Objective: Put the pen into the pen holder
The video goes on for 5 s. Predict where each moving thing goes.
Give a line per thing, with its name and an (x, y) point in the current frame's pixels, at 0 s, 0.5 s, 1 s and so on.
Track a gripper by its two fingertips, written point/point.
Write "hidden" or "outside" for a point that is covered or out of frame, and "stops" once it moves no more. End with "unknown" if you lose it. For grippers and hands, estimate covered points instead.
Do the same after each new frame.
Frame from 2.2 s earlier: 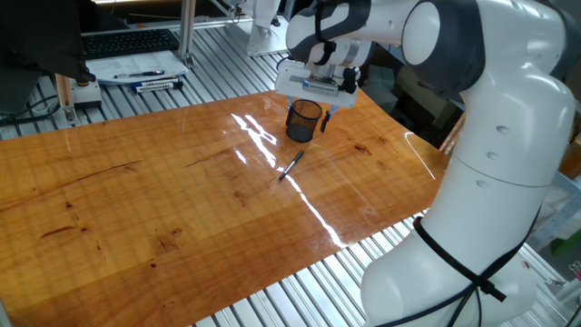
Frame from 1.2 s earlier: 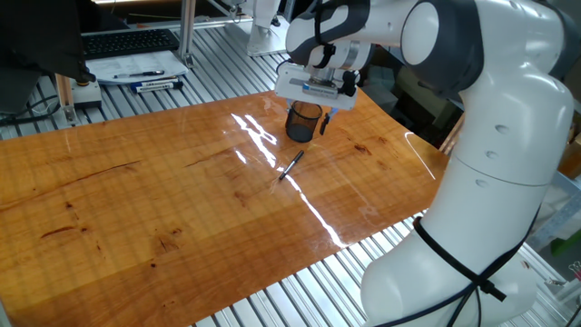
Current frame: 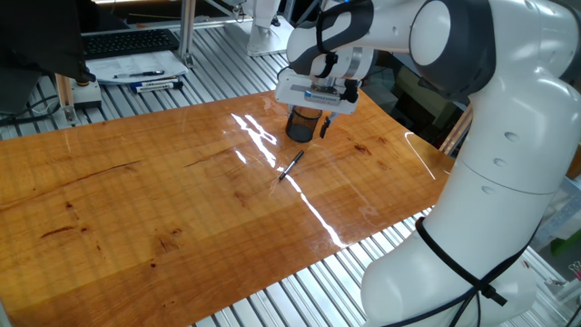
gripper: (319, 136)/(289, 132) (319, 136)/(289, 132) (319, 136)/(289, 132) (317, 136)/(291, 132) (303, 135)/(303, 135) (299, 141)/(299, 141) (297, 145)/(297, 145) (295, 148)/(295, 148) stops

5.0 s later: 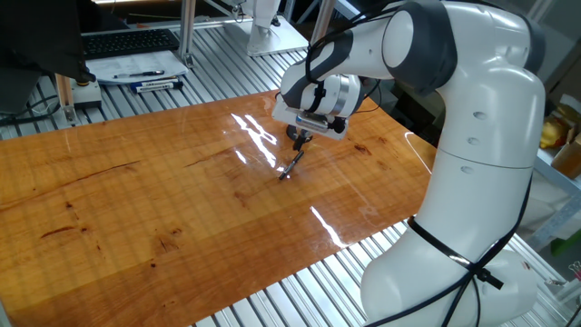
gripper: (296, 149)/(296, 149) (296, 149)/(296, 149) (296, 149)/(296, 149) (309, 153)/(282, 145) (309, 157)/(282, 147) stops

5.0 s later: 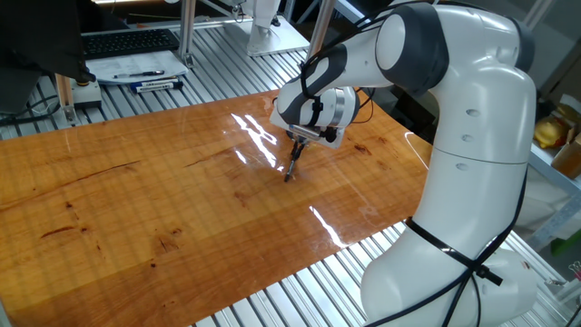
black marker pen: (292, 166) (292, 166) (295, 158) (300, 141) (306, 126) (309, 116) (311, 108) (313, 100) (314, 97) stops
gripper: (308, 160)/(282, 150) (296, 155)/(294, 154) (297, 150)/(296, 150) (301, 140)/(299, 139) (309, 122)/(308, 122) (313, 113)/(311, 113) (316, 96)/(315, 96) (318, 86)/(317, 86) (319, 85)/(317, 84) (322, 79)/(321, 78) (324, 77)/(322, 76)

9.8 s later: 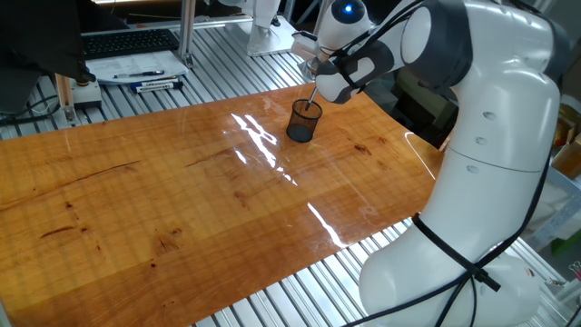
black marker pen: (313, 94) (313, 96) (311, 97) (310, 99) (309, 103) (307, 106) (305, 109) (304, 113) stops
gripper: (321, 76)/(320, 75) (321, 77)/(320, 77) (319, 78)/(318, 78) (319, 79)/(318, 78) (319, 79)/(318, 78) (319, 79)/(318, 78) (319, 79)/(318, 78) (319, 79)/(318, 78) (331, 84)/(306, 72) (325, 80)/(298, 70) (322, 78)/(293, 70)

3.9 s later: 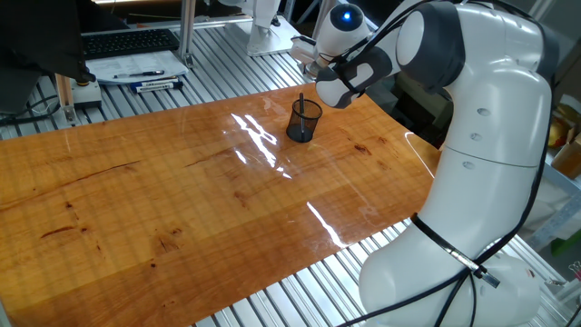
gripper: (331, 84)/(306, 73) (326, 81)/(298, 70) (322, 78)/(293, 70) (322, 78)/(293, 70) (322, 78)/(293, 70) (303, 74)/(303, 74) (294, 86)/(294, 86) (284, 98)/(284, 98) (286, 100)/(286, 100) stops

